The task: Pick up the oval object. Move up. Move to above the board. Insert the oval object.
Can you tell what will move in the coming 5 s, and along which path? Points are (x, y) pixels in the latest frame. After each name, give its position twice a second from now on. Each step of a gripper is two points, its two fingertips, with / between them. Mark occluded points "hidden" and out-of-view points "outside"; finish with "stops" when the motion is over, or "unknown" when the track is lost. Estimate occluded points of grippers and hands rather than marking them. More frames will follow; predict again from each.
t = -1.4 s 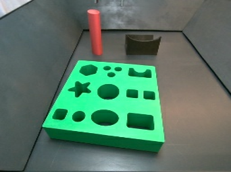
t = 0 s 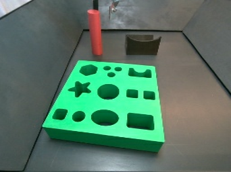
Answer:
red oval peg: (95, 33) (95, 33) (95, 33) (95, 33) (96, 33) (96, 32) (95, 32) (94, 24) (97, 15) (103, 7) (105, 4)
gripper: (112, 19)/(97, 13) (108, 22)/(96, 15) (102, 24)/(93, 16) (102, 26)/(93, 18) (99, 29)/(91, 20) (97, 25)/(93, 22) (95, 26)/(92, 22) (95, 19)/(91, 16) (97, 5)/(93, 1) outside outside

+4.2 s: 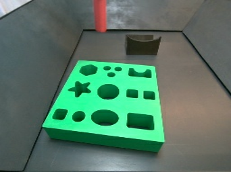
red oval peg: (100, 11) (104, 5) (106, 3) (108, 2) (113, 4) (114, 5) (112, 7) (105, 13) (107, 21) (104, 37) (103, 55)
gripper: outside outside outside outside outside outside outside outside outside (119, 5)/(90, 3) (115, 44)/(89, 41)

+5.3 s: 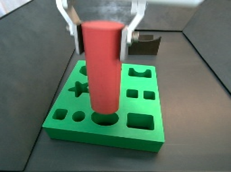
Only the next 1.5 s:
red oval peg: (104, 68) (101, 85) (104, 87) (100, 87)
green board with shaped holes: (107, 102) (107, 102) (107, 102) (103, 100)
gripper: (116, 59)/(92, 55) (113, 76)/(90, 71) (117, 76)/(94, 73) (111, 78)/(90, 75)

